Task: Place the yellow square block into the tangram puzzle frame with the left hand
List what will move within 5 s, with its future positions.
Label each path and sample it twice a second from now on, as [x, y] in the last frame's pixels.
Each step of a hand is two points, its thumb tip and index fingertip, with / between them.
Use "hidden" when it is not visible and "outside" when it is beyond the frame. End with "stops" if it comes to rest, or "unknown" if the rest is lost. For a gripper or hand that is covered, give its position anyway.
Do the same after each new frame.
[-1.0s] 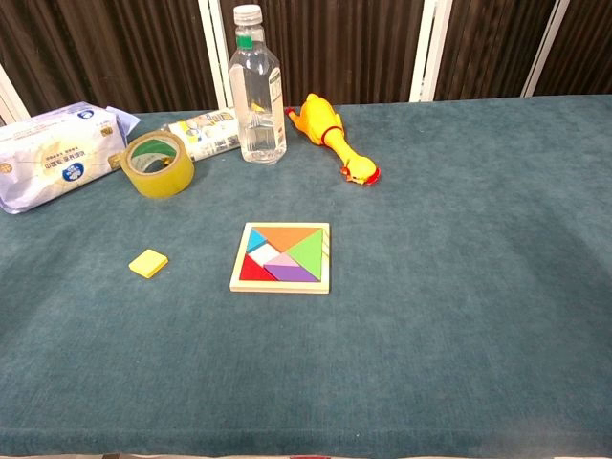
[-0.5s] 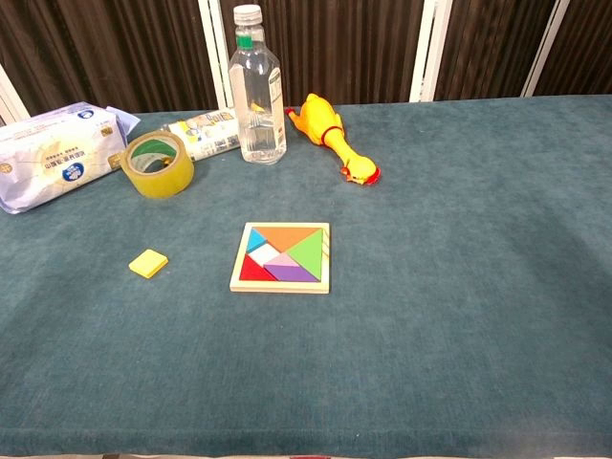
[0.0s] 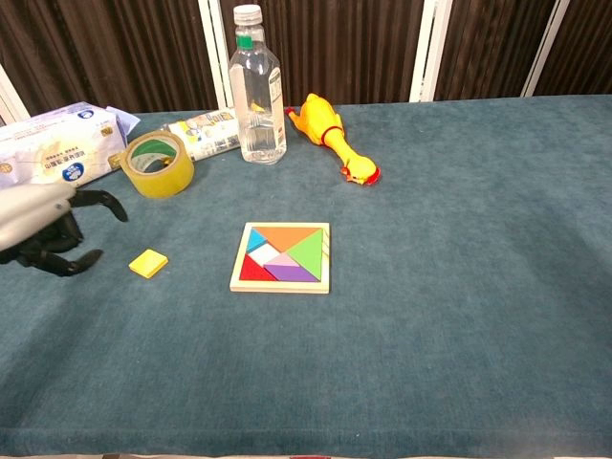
yellow square block: [148, 264] [148, 264] [147, 265] [149, 261] [175, 248] [234, 236] [264, 238] [267, 243] [261, 243] stops
left robot hand: [100, 252]/[125, 219] [139, 269]/[172, 232] [132, 281]/[161, 253] [139, 274]/[163, 251] [167, 259]/[187, 236] [227, 249]/[248, 225] [257, 250]/[276, 228] [258, 253]/[279, 234] [253, 253]/[275, 235] [250, 255]/[272, 238] [253, 257]/[274, 240]

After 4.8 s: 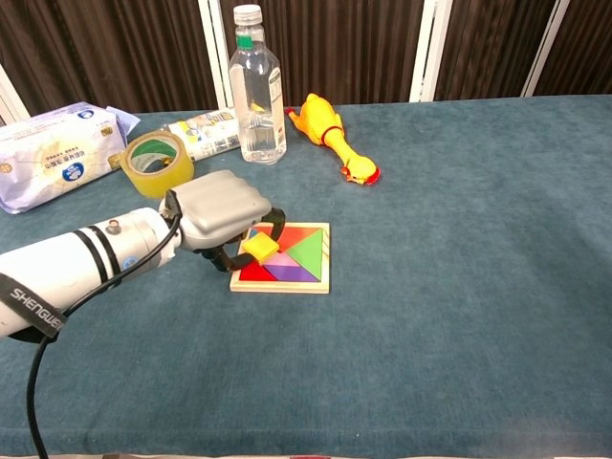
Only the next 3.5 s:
left robot hand: [252, 256]/[274, 239] [253, 258]/[275, 241] [253, 259]/[275, 242] [253, 260]/[280, 239] [240, 254]/[271, 229] [224, 259]/[255, 234] [225, 265]/[256, 240] [169, 240]/[183, 216]

